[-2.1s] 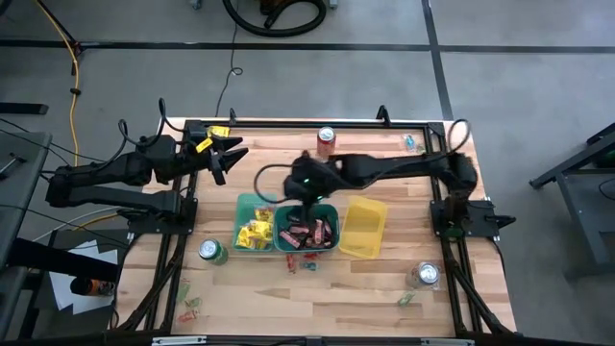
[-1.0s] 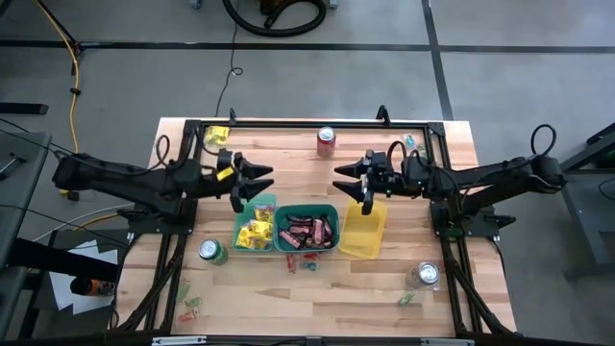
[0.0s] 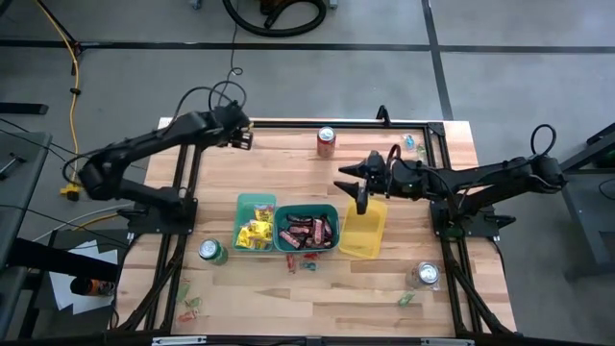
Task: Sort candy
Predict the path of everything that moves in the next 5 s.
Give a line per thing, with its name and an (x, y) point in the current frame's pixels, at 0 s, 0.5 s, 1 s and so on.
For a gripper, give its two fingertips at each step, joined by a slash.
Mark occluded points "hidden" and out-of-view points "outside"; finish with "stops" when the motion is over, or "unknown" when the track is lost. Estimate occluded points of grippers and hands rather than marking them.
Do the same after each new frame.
yellow candy packet: hidden hidden hidden (217, 136) (217, 136) (217, 136) hidden hidden hidden (226, 147) (229, 151)
green wrapped candy: hidden hidden hidden (212, 140) hidden (271, 165) stops
robot's left gripper: (222, 134)/(235, 136) (210, 139)/(222, 140) (218, 137)/(230, 138) (225, 134)/(234, 133) (239, 145)/(241, 145) (259, 144)/(259, 144) (239, 126)/(240, 126) (224, 135)/(233, 135) (231, 146)/(236, 146) (243, 141)/(243, 141) (227, 132)/(228, 132)
robot's right gripper: (334, 182)/(338, 170) (339, 165)/(347, 156) (341, 160)/(349, 152) (341, 162)/(348, 155) (341, 166)/(348, 159) (342, 166)/(348, 159) (342, 167)/(349, 159) (343, 168)/(350, 161) (344, 169)/(351, 162) (345, 173)/(352, 165) (346, 168)/(354, 161)

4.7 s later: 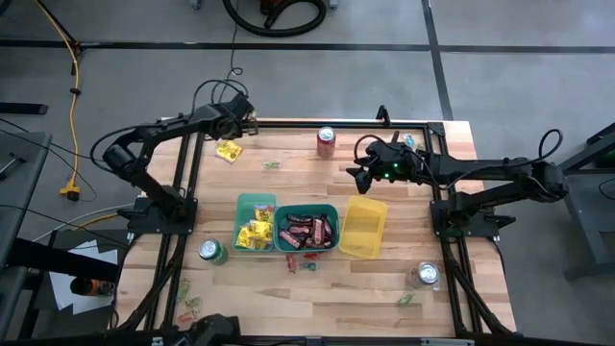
yellow candy packet: (229, 151) (229, 151) (229, 151) (237, 150) (262, 151) (261, 187) (257, 204) (258, 207) stops
robot's left gripper: (234, 131)/(234, 131) (225, 135)/(229, 135) (224, 147)/(233, 145) (238, 151)/(239, 151) (265, 136)/(265, 136) (263, 188)/(263, 188) (261, 210)/(261, 210) (254, 209)/(257, 213) (270, 186)/(269, 193) (269, 180)/(270, 187) (269, 180)/(270, 187)
robot's right gripper: (346, 169)/(353, 162) (346, 169)/(353, 162) (346, 169)/(353, 162) (347, 169)/(354, 163) (345, 175)/(351, 167) (337, 182)/(339, 175) (334, 194)/(333, 188) (334, 192)/(332, 183) (338, 202)/(335, 192) (342, 218)/(339, 207) (346, 169)/(355, 165)

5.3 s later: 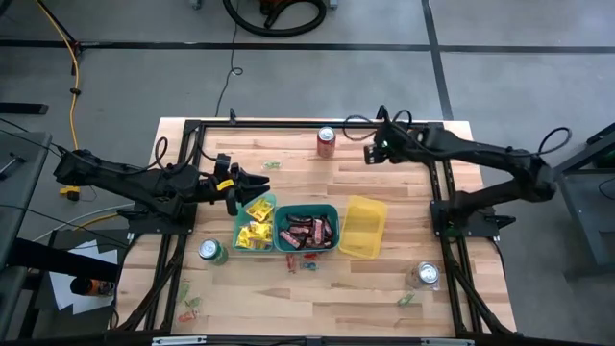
blue wrapped candy: hidden hidden (409, 142) (406, 143) (400, 145) hidden hidden (356, 224) stops
robot's left gripper: (269, 181)/(270, 188) (270, 179)/(270, 186) (268, 164)/(270, 170) (269, 166)/(271, 171) (255, 158)/(255, 165) (256, 162)/(257, 169) (257, 166)/(257, 173) (269, 173)/(271, 178) (259, 148)/(267, 154) (264, 158)/(270, 165) (265, 166)/(266, 167)
robot's right gripper: (373, 153)/(386, 152) (396, 144)/(409, 141) (401, 141)/(412, 137) (402, 144)/(407, 143) (384, 145)/(384, 145) (360, 205)/(360, 205) (361, 216)/(365, 213) (364, 226)/(370, 214) (363, 208)/(372, 200) stops

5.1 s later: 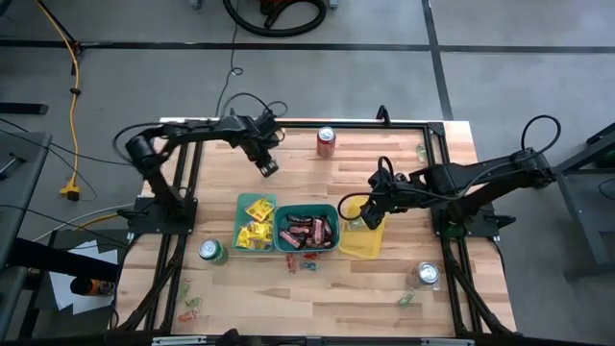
green wrapped candy: hidden (311, 184) (355, 217) (363, 221) (362, 231) (362, 236) stops
robot's left gripper: (266, 164)/(266, 164) (307, 186)/(307, 186) (354, 226)/(354, 226) (361, 224)/(363, 233) (352, 226)/(353, 240) (344, 228)/(342, 243) (303, 242)/(304, 257) (226, 302)/(225, 320) (183, 321)/(190, 336) (188, 312)/(194, 326) (190, 316)/(191, 320)
robot's right gripper: (361, 208)/(370, 199) (360, 201)/(368, 191) (369, 186)/(376, 176) (370, 187)/(376, 175) (369, 198)/(376, 189) (356, 217)/(366, 209) (369, 202)/(378, 193) (371, 202)/(379, 191) (371, 198)/(379, 187) stops

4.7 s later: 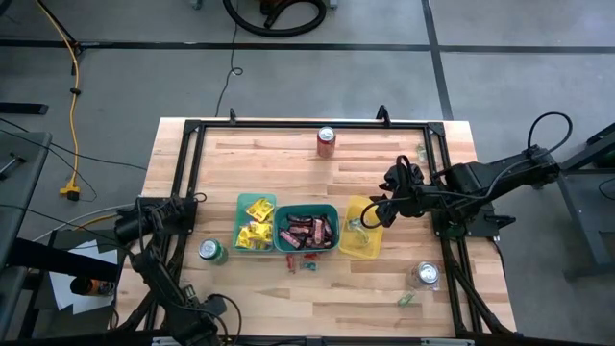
red wrapped candy: hidden hidden hidden (338, 232) (362, 228) (358, 228) stops
robot's left gripper: (189, 313)/(194, 324) (195, 316)/(195, 317) (257, 264)/(257, 264) (351, 237)/(351, 237) (365, 224)/(365, 225) (363, 215)/(366, 228) (356, 228)/(355, 241) (285, 268)/(281, 285) (194, 290)/(198, 305) (192, 290)/(197, 303) (196, 295)/(197, 299)
robot's right gripper: (371, 198)/(379, 188) (371, 197)/(379, 186) (370, 197)/(379, 186) (358, 193)/(364, 181) (361, 188)/(367, 177) stops

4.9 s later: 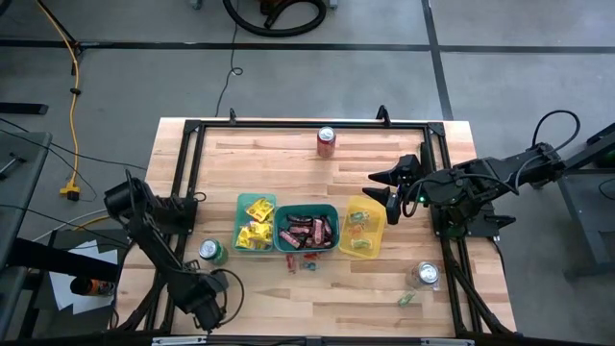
green wrapped candy: hidden hidden (289, 244) (335, 229) (359, 219) (358, 218) hidden hidden (357, 217) stops
robot's left gripper: (195, 292)/(198, 300) (214, 304)/(214, 304) (310, 223)/(310, 223) (351, 223)/(351, 223) (361, 220)/(362, 227) (345, 233)/(345, 246) (292, 247)/(291, 264) (271, 210)/(274, 227) (266, 206)/(269, 222) stops
robot's right gripper: (363, 189)/(369, 178) (363, 190)/(369, 178) (362, 189)/(368, 178) (362, 185)/(368, 175) (358, 189)/(365, 178) (359, 189)/(365, 179) (353, 210)/(358, 199) (328, 274)/(331, 259) (309, 289)/(310, 274) (304, 279)/(308, 265) (315, 272)/(315, 271)

